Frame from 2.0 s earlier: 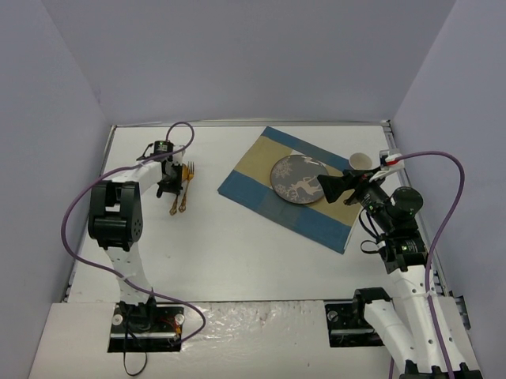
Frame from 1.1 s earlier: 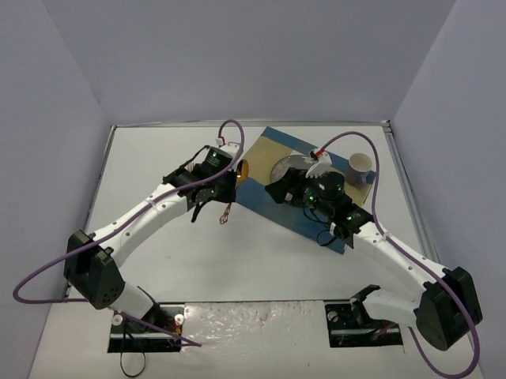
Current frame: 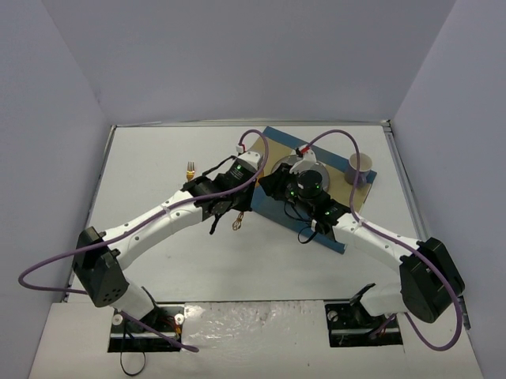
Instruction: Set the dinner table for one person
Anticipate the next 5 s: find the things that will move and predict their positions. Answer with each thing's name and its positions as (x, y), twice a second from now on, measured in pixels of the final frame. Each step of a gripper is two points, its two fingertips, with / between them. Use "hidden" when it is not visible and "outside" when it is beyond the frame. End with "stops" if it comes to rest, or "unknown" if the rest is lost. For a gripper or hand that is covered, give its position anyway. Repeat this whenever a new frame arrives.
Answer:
gold spoon: (249, 196) (251, 197) (257, 201) (307, 200) (332, 208) (337, 211) (335, 210) (337, 212) stops
robot's left gripper: (246, 200)/(248, 201) (249, 201)/(250, 202) (243, 199)/(254, 203) (219, 190)/(246, 196) (152, 184)/(184, 182) (150, 192)/(182, 192) (150, 192)/(182, 192) (150, 192)/(182, 192) (151, 193)/(182, 193) (158, 197)/(186, 194) (173, 187)/(193, 185)
robot's right gripper: (259, 180)/(264, 180) (260, 180)/(262, 181) (265, 181)/(266, 181) (325, 186)/(326, 187) (344, 199)/(345, 200) (348, 199)/(350, 200) (346, 199)/(348, 200) (346, 201)/(350, 203) (352, 194)/(365, 201) (348, 173)/(371, 182) (336, 176)/(360, 182)

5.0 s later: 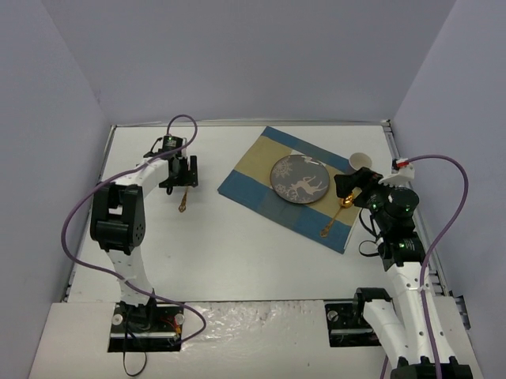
gold fork: (187, 186) (187, 186) (187, 184) (209, 169) (251, 162) (252, 168) (253, 172) stops
robot's left gripper: (173, 187)/(193, 185) (182, 187)/(189, 186) (186, 185)/(187, 185) (222, 157)/(223, 157) (251, 162)/(252, 162) (252, 167)/(253, 168) (255, 171)/(256, 172) (255, 174)/(256, 175) (250, 170)/(262, 176) (232, 150)/(258, 157) (144, 160)/(180, 159)
robot's right gripper: (336, 176)/(360, 182) (334, 177)/(358, 182) (337, 176)/(363, 179) (340, 173)/(368, 174) (341, 172)/(370, 174) (342, 174)/(371, 176) (341, 175)/(371, 177) (341, 175)/(371, 177) (342, 176)/(371, 178) (357, 179)/(392, 182) (394, 205)/(437, 212)

